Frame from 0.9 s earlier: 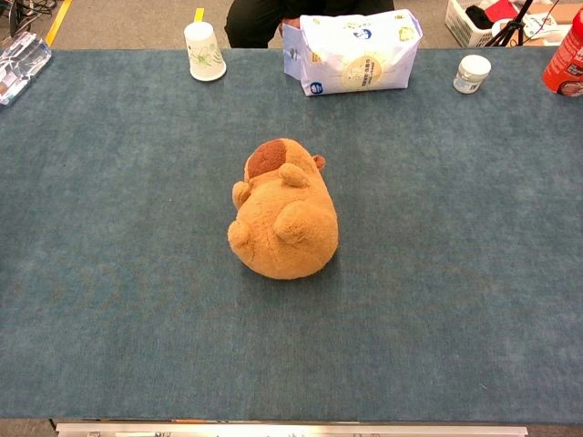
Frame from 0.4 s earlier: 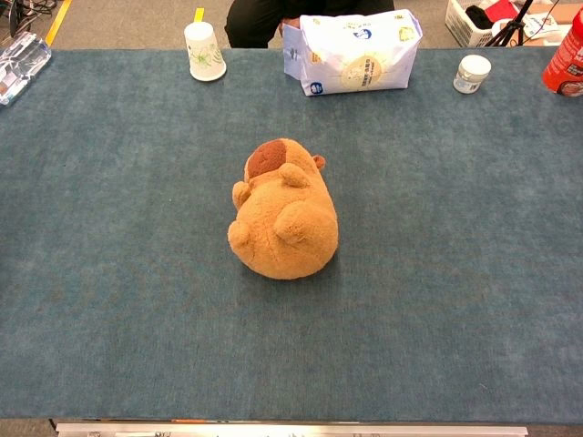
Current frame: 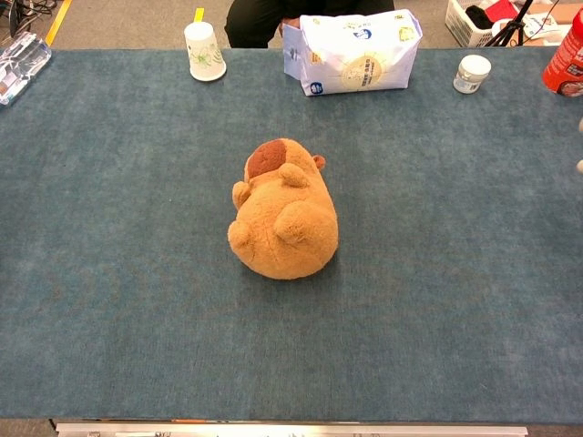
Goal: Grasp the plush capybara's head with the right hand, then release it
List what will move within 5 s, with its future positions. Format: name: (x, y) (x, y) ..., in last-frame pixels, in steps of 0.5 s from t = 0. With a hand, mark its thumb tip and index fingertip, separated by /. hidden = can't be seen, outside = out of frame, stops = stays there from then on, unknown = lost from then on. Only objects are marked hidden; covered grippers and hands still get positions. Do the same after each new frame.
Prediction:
five-fingered robot hand: (578, 167)/(580, 127) (468, 173)/(432, 99) (388, 168)/(336, 97) (333, 184)/(284, 124) (313, 188)/(278, 144) (305, 192)/(281, 160) (307, 192)/(306, 163) (294, 194)/(285, 164) (288, 189)/(279, 160) (289, 196)/(282, 167) (290, 187)/(290, 169)

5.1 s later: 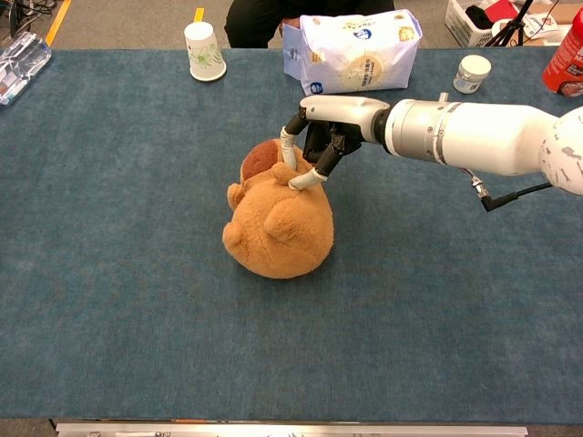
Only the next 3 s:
five-fingered robot hand: (291, 185)/(291, 169) (291, 193)/(283, 167) (290, 188)/(289, 168) (296, 193)/(286, 166) (348, 200)/(291, 125) (499, 155)/(459, 81) outside

